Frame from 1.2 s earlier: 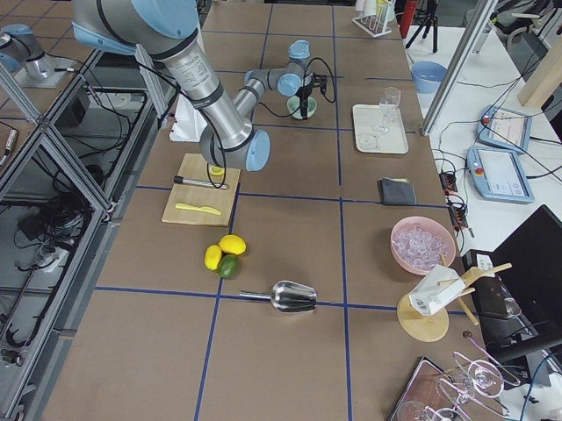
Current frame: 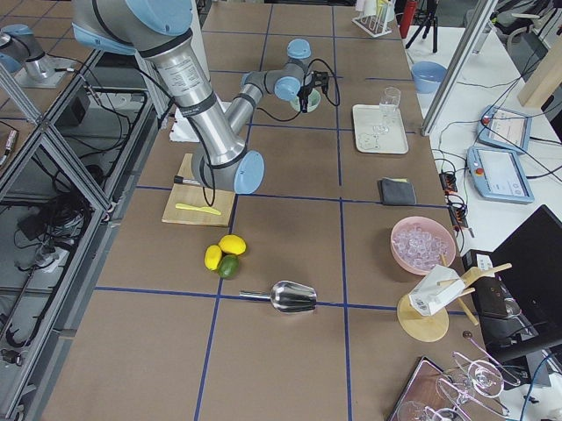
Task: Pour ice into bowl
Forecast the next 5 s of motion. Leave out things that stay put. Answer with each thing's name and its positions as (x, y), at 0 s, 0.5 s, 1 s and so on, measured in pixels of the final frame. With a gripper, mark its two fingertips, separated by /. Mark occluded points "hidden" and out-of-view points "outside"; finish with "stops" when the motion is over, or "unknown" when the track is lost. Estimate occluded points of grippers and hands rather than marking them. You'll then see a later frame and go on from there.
pale green bowl: (305, 100) (304, 132) (304, 164) (303, 192) (301, 215) hidden hidden hidden hidden hidden (301, 215)
robot's right gripper: (305, 112)/(305, 113) (308, 129)/(309, 130) (313, 170)/(313, 171) (307, 208)/(307, 209) (308, 227)/(309, 229) (308, 229)/(310, 238) (315, 219)/(322, 242) (325, 251)/(332, 278) (311, 275)/(315, 305) (301, 275)/(302, 306) (298, 277)/(299, 308)

